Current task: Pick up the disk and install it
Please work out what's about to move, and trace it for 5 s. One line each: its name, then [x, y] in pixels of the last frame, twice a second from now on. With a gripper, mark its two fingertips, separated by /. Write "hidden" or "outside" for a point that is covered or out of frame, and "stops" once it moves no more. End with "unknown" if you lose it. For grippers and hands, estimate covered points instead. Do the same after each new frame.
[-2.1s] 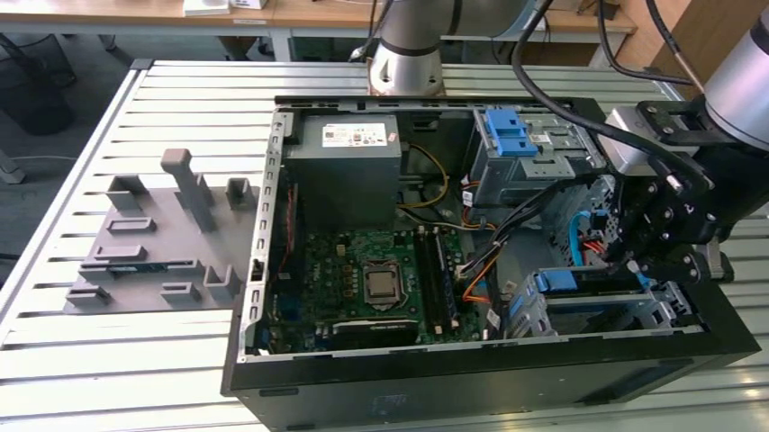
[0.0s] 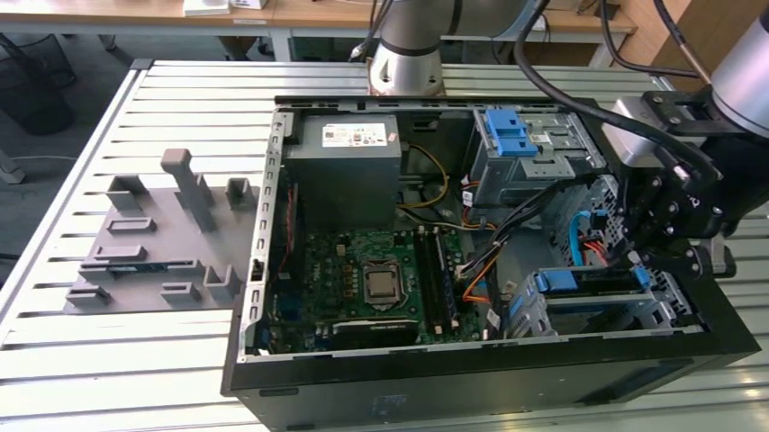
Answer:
gripper: [620, 262]/[620, 262] [618, 262]/[618, 263] [619, 259]/[619, 260] [621, 255]/[621, 256] [612, 255]/[612, 256] [614, 247]/[614, 248] [617, 239]/[617, 240] [614, 233]/[614, 233] [613, 225]/[613, 225] [609, 217]/[609, 217] [606, 213]/[606, 214]

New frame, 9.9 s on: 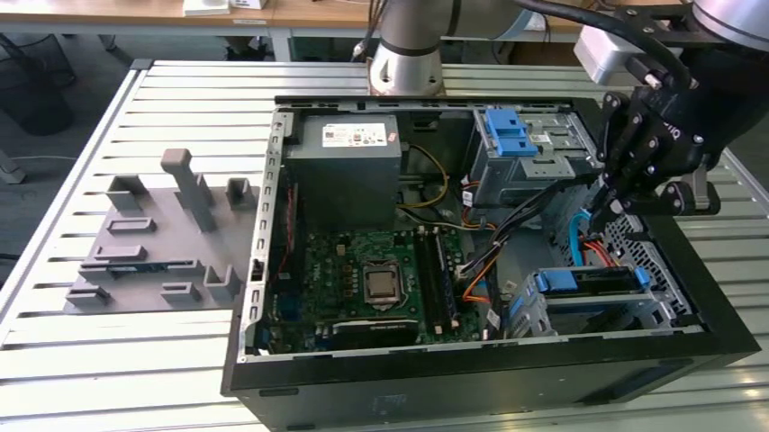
gripper: [600, 212]/[602, 216] [598, 213]/[602, 220] [592, 205]/[601, 223] [591, 208]/[600, 226] [591, 212]/[600, 229] [591, 221]/[597, 232] [589, 221]/[592, 226] [585, 212]/[587, 217] [587, 222]/[589, 228] [586, 233]/[588, 238] [585, 234]/[587, 239]

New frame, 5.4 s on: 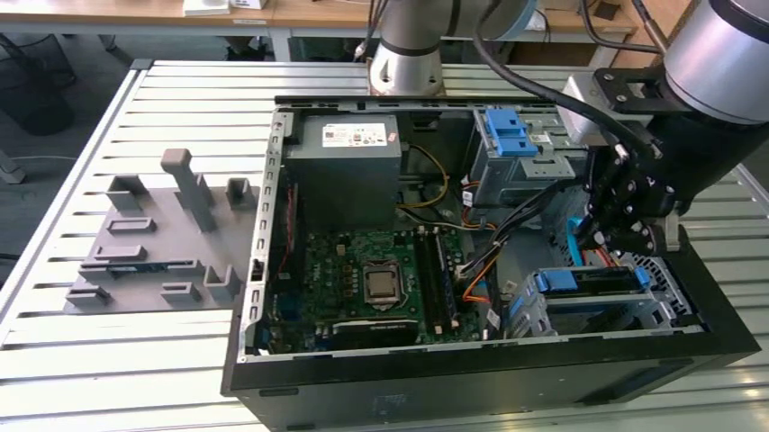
gripper: [586, 238]/[588, 244] [587, 248]/[590, 254] [588, 255]/[590, 260] [589, 257]/[591, 262] [590, 259]/[592, 265] [592, 262]/[594, 268] stops

